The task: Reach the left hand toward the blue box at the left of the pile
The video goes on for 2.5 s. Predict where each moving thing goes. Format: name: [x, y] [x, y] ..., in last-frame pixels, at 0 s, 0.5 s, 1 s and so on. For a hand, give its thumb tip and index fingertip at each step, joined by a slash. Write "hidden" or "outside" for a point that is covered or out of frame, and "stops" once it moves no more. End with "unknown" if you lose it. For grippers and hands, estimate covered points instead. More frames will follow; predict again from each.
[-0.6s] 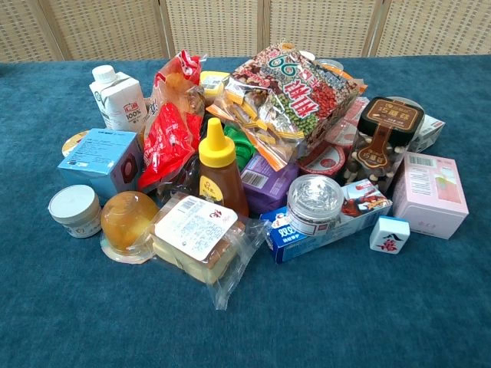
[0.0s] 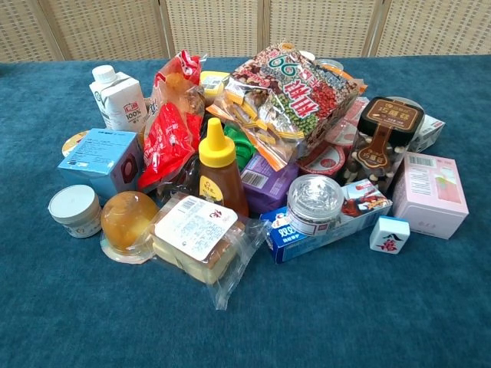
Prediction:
white drink carton with cap: [121, 105] [121, 105] [125, 103] [133, 100] [130, 101] [123, 105]
five-fingered robot hand: outside [4, 192]/[45, 98] [61, 190]/[104, 96] [81, 183]/[119, 110] [88, 182]/[124, 124] [85, 189]/[120, 123]

